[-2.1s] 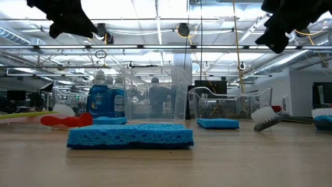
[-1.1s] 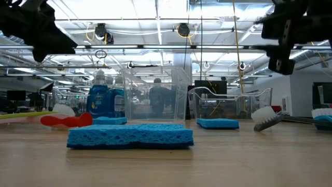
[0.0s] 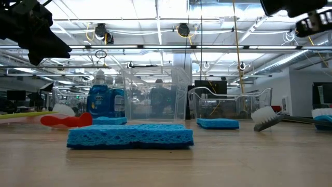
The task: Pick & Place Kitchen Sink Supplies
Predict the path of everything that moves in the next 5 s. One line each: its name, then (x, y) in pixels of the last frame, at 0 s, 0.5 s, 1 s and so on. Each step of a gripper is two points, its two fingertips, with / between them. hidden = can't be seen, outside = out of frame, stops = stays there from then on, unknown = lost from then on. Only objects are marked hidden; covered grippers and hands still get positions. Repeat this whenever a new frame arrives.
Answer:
blue dish brush: (325, 119) (325, 119) (325, 119) (325, 119) (325, 119) (325, 119) (323, 120) (314, 114) (286, 83) (257, 52) (230, 28)
robot's left gripper: (72, 56)/(72, 50) (72, 56)/(72, 51) (72, 56)/(72, 50) (72, 56)/(72, 51) (72, 56)/(73, 50) (72, 56)/(73, 50) (73, 56)/(73, 50) (73, 56)/(73, 50) (73, 56)/(73, 50) (72, 55)/(73, 49) (77, 44)/(77, 36)
robot's right gripper: (284, 5)/(286, 11) (324, 45)/(324, 45) outside outside (328, 75)/outside (324, 103)/outside (314, 117)/outside (318, 125)/(330, 128) (307, 119)/(312, 121) (258, 73)/(260, 76) (225, 22)/(226, 26)

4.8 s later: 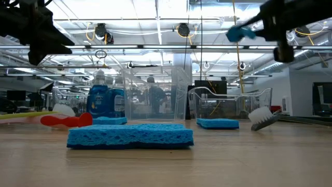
blue dish brush: (240, 34) (216, 20) (193, 17) (172, 17) (157, 20) (154, 23) (155, 24) (155, 23) (155, 23) (154, 23) (146, 27)
robot's left gripper: (74, 52)/(74, 45) (85, 33)/(85, 23) (104, 24)/(103, 4) (116, 21)/(116, 1) (133, 10)/outside (144, 23)/(151, 11) (151, 31)/(160, 20) (155, 37)/(159, 31) (158, 33)/(159, 32) (158, 34)/(158, 33) (146, 40)/(147, 39)
robot's right gripper: (235, 35)/(235, 38) (214, 20)/(214, 23) (190, 11)/(190, 14) (174, 7)/(174, 10) (157, 5)/(158, 7) (158, 8)/(158, 10) (159, 8)/(159, 11) (158, 7)/(159, 9) (158, 7)/(159, 9) (157, 6)/(159, 14) (163, 12)/(165, 23)

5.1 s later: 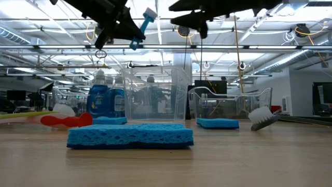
blue dish brush: (144, 29) (139, 23) (149, 32) (158, 56) (160, 65) (159, 71) (159, 76) (160, 80) (160, 84) (162, 95) (165, 114)
robot's left gripper: (144, 40)/(145, 39) (134, 33)/(135, 32) (145, 39)/(146, 38) (156, 60)/(157, 59) (156, 72)/(157, 71) (154, 78)/(155, 77) (157, 80)/(157, 80) (156, 80)/(157, 80) (157, 89)/(158, 89) (156, 93)/(158, 93) (154, 95)/(159, 93)
robot's right gripper: (169, 13)/(171, 23) outside/(200, 7) outside/(220, 9) (228, 5)/(226, 15) stops

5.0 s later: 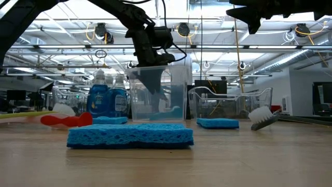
gray dish brush: (291, 118) (291, 118) (291, 118) (291, 118) (291, 118) (291, 118) (291, 118) (291, 118) (291, 118) (291, 115) (291, 109)
robot's left gripper: (154, 95)/(159, 93) (155, 74)/(163, 69) (157, 32)/(163, 25) (141, 20)/(146, 14) (132, 22)/(137, 17) (116, 26)/(121, 18) (102, 25)/(105, 17) (97, 27)/(100, 18) stops
robot's right gripper: (229, 5)/(226, 15) (229, 5)/(226, 15) outside/(227, 0) (240, 11)/(237, 19) (282, 47)/(273, 54) (295, 61)/(279, 71) (289, 77)/(273, 84) (296, 106)/(282, 110) (313, 124)/(295, 127) (310, 133)/(300, 134) (303, 133)/(300, 133)

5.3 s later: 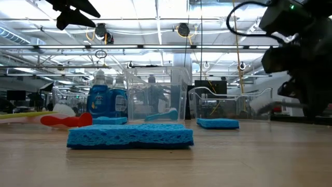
gray dish brush: (291, 105) (275, 57) (256, 8) (223, 5) (190, 1) (175, 3) (165, 7) (165, 12) stops
robot's left gripper: (97, 26)/(101, 17) (98, 27)/(101, 17) (105, 33)/(108, 24) (127, 14)/(129, 3) (139, 15)/(141, 2) (140, 11)/outside (145, 14)/(148, 1) (153, 17)/(157, 6) (162, 20)/(167, 10) (166, 24)/(173, 15) (170, 20)/(170, 19)
robot's right gripper: (313, 118)/(310, 120) (276, 51)/(274, 55) (233, 4)/(231, 9) outside outside outside/(168, 1) (161, 0)/(161, 3) (162, 8)/(163, 10) stops

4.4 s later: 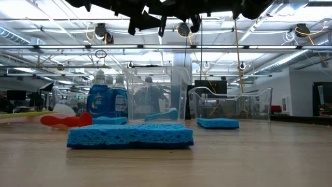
gray dish brush: (165, 14) (166, 14) (166, 15) (164, 18) (161, 27) (158, 38) (155, 40) (164, 55) (157, 69) (154, 73) (154, 73)
robot's left gripper: (166, 24)/(172, 14) (169, 21)/(170, 19) (170, 20)/(171, 19) (168, 26)/(169, 25) (165, 36)/(165, 35) (161, 46)/(161, 45) (155, 48)/(156, 47) (163, 61)/(164, 60) (155, 74)/(156, 74) (153, 77)/(154, 77) (152, 79)/(153, 79)
robot's right gripper: (162, 9)/(163, 11) (161, 11)/(162, 13) (160, 9)/(162, 13) (160, 7)/(164, 15) (166, 13)/(171, 20) (186, 7)/(190, 13) (209, 4)/(210, 9) (231, 2)/(231, 8) (242, 14)/(241, 20) (250, 26)/(249, 32) (252, 36)/(251, 42)

